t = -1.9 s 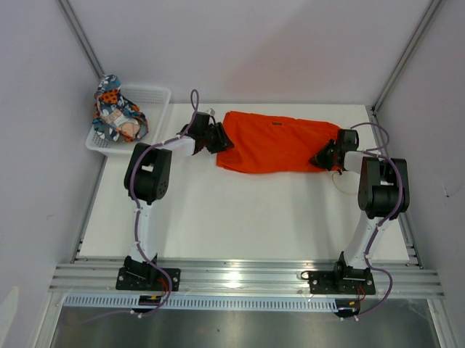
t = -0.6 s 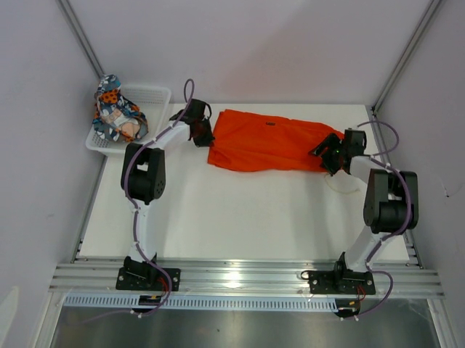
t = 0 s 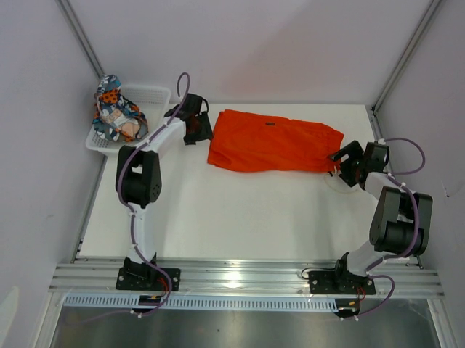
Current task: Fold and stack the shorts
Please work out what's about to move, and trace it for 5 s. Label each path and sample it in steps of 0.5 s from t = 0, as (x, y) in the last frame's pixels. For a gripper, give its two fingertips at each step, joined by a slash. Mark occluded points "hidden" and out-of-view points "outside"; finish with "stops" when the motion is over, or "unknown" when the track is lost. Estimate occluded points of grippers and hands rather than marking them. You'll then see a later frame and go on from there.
orange shorts: (270, 143) (269, 142) (255, 146) (242, 151) (241, 151) (241, 151) (241, 150) (242, 149) (244, 148) (253, 150) (258, 150)
robot's left gripper: (196, 143)/(210, 139) (214, 141)/(229, 139) (230, 144)/(245, 143) (253, 154)/(267, 155) (266, 167)/(279, 169) (266, 176)/(279, 179) (265, 176)/(278, 178) (266, 175)/(279, 178) (264, 178)/(276, 180) (232, 152)/(245, 151) (224, 153)/(236, 152)
robot's right gripper: (328, 157)/(339, 174) (327, 163)/(327, 164) (280, 185)/(296, 198) (288, 179)/(301, 194) (293, 165)/(306, 179) (288, 168)/(301, 181) (282, 168)/(292, 182) (281, 171)/(287, 183) (288, 182)/(288, 182) (308, 173)/(308, 173) (310, 169)/(310, 169)

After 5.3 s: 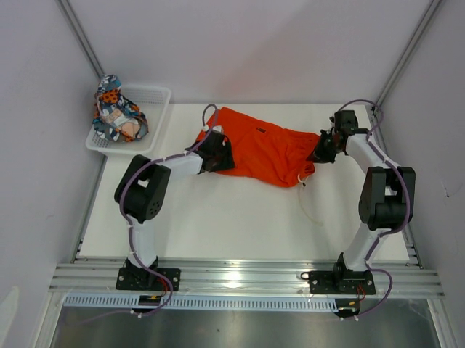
orange shorts: (256, 148) (246, 161) (245, 167) (243, 163) (243, 158) (241, 158) (238, 155) stops
robot's left gripper: (222, 168)/(234, 166) (217, 197)/(230, 193) (220, 172)/(235, 168) (248, 157)/(260, 154) (246, 150)/(250, 148) (254, 140)/(255, 139) (248, 146)/(251, 145) (201, 141)/(207, 138) (192, 158)/(199, 154) (184, 161)/(195, 157) (193, 163)/(195, 163)
robot's right gripper: (309, 161)/(309, 161) (305, 164)/(305, 164) (301, 161)/(301, 161) (298, 150)/(298, 150) (294, 148)/(294, 148) (287, 147)/(287, 147) (286, 140)/(287, 140) (289, 138)/(290, 138) (289, 141)/(289, 141) stops

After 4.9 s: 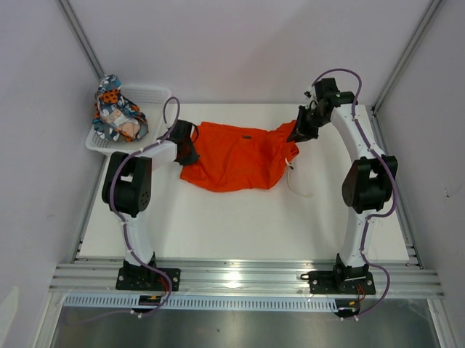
orange shorts: (238, 155) (246, 156) (255, 165) (254, 172) (254, 173) (252, 174) stops
robot's left gripper: (192, 163)/(195, 162) (202, 167)/(202, 167) (225, 183)/(225, 183) (227, 185)/(227, 185) (228, 185)/(228, 185) (228, 186)/(228, 186) (226, 188)/(226, 188) (210, 179)/(218, 176) (217, 147)/(226, 143) (225, 162)/(233, 159) (224, 166)/(228, 165)
robot's right gripper: (289, 142)/(289, 143) (295, 139)/(295, 139) (304, 142)/(304, 142) (269, 153)/(269, 153) (261, 162)/(261, 162) (248, 162)/(248, 162) (231, 174)/(243, 172) (245, 158)/(246, 159) (230, 181)/(230, 181) (223, 198)/(223, 198) (234, 168)/(242, 169)

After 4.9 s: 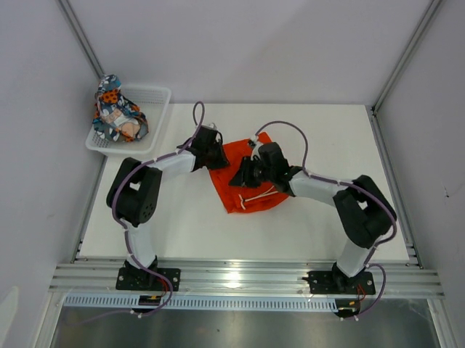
orange shorts: (249, 174) (249, 174) (249, 174) (251, 175) (236, 193) (233, 198) (232, 199) (232, 199) (230, 199) (258, 196) (313, 199)
robot's left gripper: (225, 166)/(229, 165) (218, 160)/(228, 157) (212, 153)/(224, 150) (208, 161)/(220, 158) (208, 165)/(220, 162) (194, 173)/(211, 170) (179, 201)/(199, 196) (182, 204)/(202, 198) (191, 204)/(200, 201) (218, 205)/(221, 205) (290, 204)/(291, 204)
robot's right gripper: (230, 183)/(233, 184) (265, 149)/(280, 154) (273, 157)/(285, 162) (280, 164)/(280, 164) (248, 206)/(263, 210) (265, 198)/(282, 201) (258, 199)/(273, 201) (257, 197)/(266, 198) (262, 198)/(263, 198) (284, 192)/(284, 192) (340, 184)/(340, 184)

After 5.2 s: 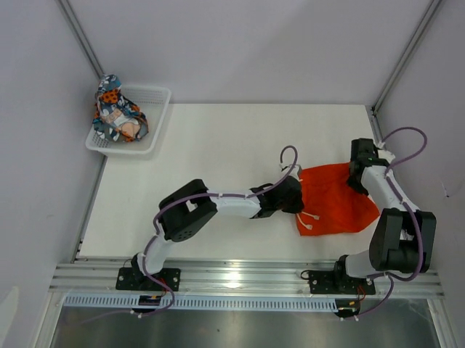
orange shorts: (336, 200) (362, 212) stops
multicoloured patterned shorts: (118, 114) (118, 114) (118, 114) (118, 114) (118, 114) (118, 114) (118, 114) (119, 114) (124, 113) (143, 117) (184, 150)
robot's left gripper: (302, 206)/(303, 206) (331, 222)/(332, 222) (329, 212)/(330, 212) (323, 211)/(334, 213) (305, 206)/(326, 211) (218, 159)/(240, 153) (119, 121)/(137, 103) (111, 138)/(126, 120) (122, 122)/(122, 122) (141, 94)/(141, 94) (173, 105)/(173, 105)
robot's right gripper: (360, 191)/(360, 191) (390, 203)/(390, 203) (391, 209)/(394, 211) (389, 198)/(404, 212) (370, 165)/(390, 183) (325, 148)/(345, 161) (267, 162)/(289, 166) (262, 168)/(283, 171) (261, 170)/(282, 173) (267, 162)/(288, 165) (275, 160)/(297, 163)

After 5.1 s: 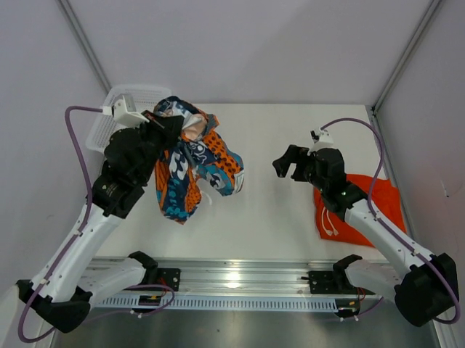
multicoloured patterned shorts: (194, 158) (203, 163) (204, 164) (206, 163) (216, 161) (218, 162) (218, 162) (220, 164) (225, 168) (231, 178) (237, 188)
robot's left gripper: (182, 116)/(182, 116) (223, 121)/(247, 111) (158, 120)/(180, 106) (154, 144)/(176, 130) (159, 148)/(182, 136) (145, 150)/(166, 135) (131, 162)/(148, 143) (130, 162)/(146, 144) (142, 171)/(158, 154) (172, 185)/(188, 170) (174, 187)/(185, 175)
robot's right gripper: (275, 162)/(296, 164) (272, 166)/(293, 167) (236, 198)/(251, 194) (215, 198)/(224, 196) (254, 182)/(261, 182) (214, 200)/(222, 193) (195, 215)/(205, 206) (194, 216)/(202, 206) (229, 216)/(229, 216) (260, 234)/(260, 234) (274, 235)/(274, 235)

